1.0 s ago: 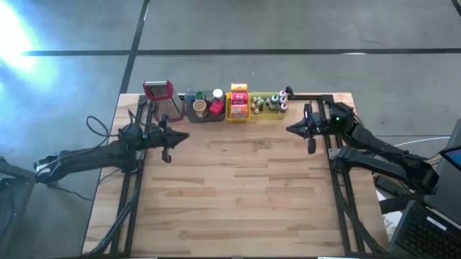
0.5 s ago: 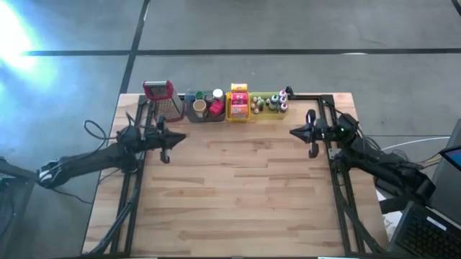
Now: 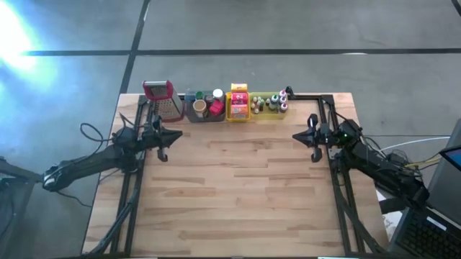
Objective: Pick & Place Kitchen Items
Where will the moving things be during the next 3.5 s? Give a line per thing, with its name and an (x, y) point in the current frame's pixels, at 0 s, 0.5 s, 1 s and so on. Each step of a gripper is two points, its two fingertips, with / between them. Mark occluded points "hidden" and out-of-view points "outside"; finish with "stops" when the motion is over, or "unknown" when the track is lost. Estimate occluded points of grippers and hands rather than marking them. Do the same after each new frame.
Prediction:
robot's left gripper: (186, 135)/(186, 136) (186, 135)/(186, 136) (185, 139)/(185, 141) (183, 139)/(183, 141) (184, 153)/(184, 154) stops
robot's right gripper: (292, 136)/(292, 136) (292, 136)/(292, 136) (293, 138)/(293, 138) (296, 149)/(296, 149) (300, 166)/(300, 166) stops

